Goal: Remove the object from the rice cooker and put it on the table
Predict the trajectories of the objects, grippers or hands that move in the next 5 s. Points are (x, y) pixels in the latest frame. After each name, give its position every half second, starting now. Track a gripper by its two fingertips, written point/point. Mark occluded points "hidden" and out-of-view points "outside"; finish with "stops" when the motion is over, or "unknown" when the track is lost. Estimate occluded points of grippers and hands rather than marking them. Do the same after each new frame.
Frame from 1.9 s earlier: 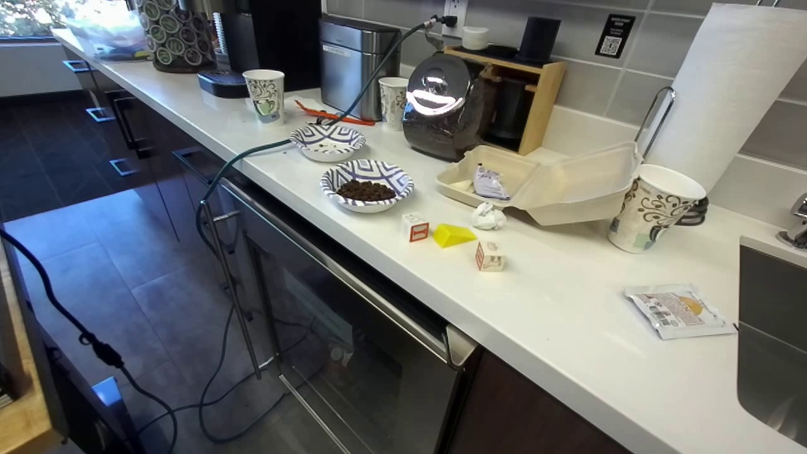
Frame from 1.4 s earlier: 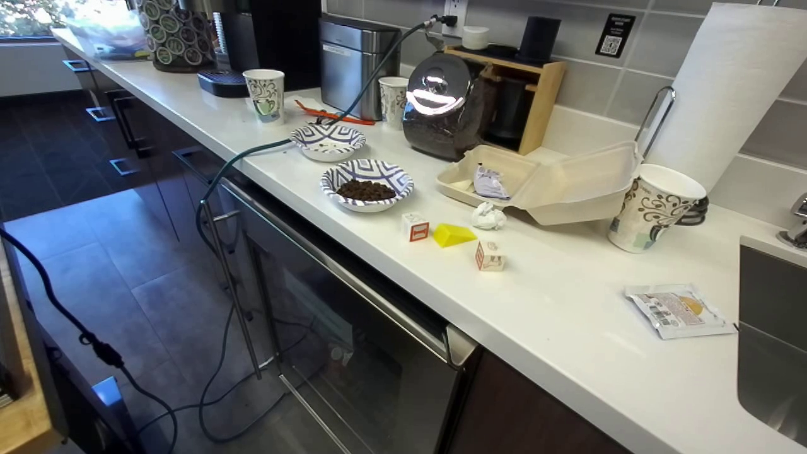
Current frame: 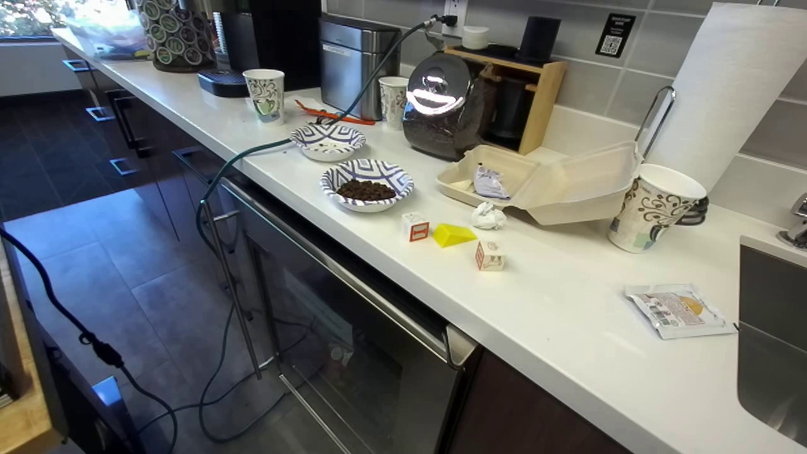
small white plastic cup: hidden hidden hidden hidden hidden hidden hidden (206, 32) (208, 57) (210, 82) (215, 97)
black robot gripper: outside outside outside outside outside outside outside (200, 24)/(211, 21) (201, 50)/(213, 46) (203, 75)/(215, 71) (207, 92)/(218, 86)

